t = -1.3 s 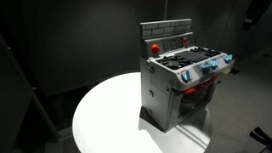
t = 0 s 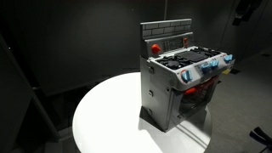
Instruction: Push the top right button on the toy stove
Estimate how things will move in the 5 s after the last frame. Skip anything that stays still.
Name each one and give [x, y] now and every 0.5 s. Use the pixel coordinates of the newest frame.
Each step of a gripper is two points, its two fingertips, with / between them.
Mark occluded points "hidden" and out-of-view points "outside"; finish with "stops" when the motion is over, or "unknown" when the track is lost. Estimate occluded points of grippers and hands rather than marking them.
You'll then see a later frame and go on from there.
black robot gripper: [235, 25]/[245, 21] [219, 27]/[230, 24] [203, 29]/[214, 26] [193, 32]/[205, 29] [191, 34]/[204, 31] [192, 35]/[205, 33] [191, 38]/[204, 35] [189, 40]/[201, 38] [187, 40]/[200, 37] [187, 41]/[199, 38] [195, 40]/[208, 37]

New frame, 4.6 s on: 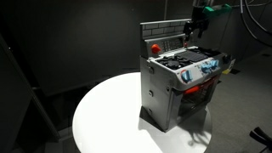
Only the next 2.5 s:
black robot gripper: [187, 41]/[199, 38] [198, 40]/[210, 37] [214, 40]/[226, 37] [221, 41]/[233, 38] [226, 43]/[238, 39] [230, 44]/[242, 40]

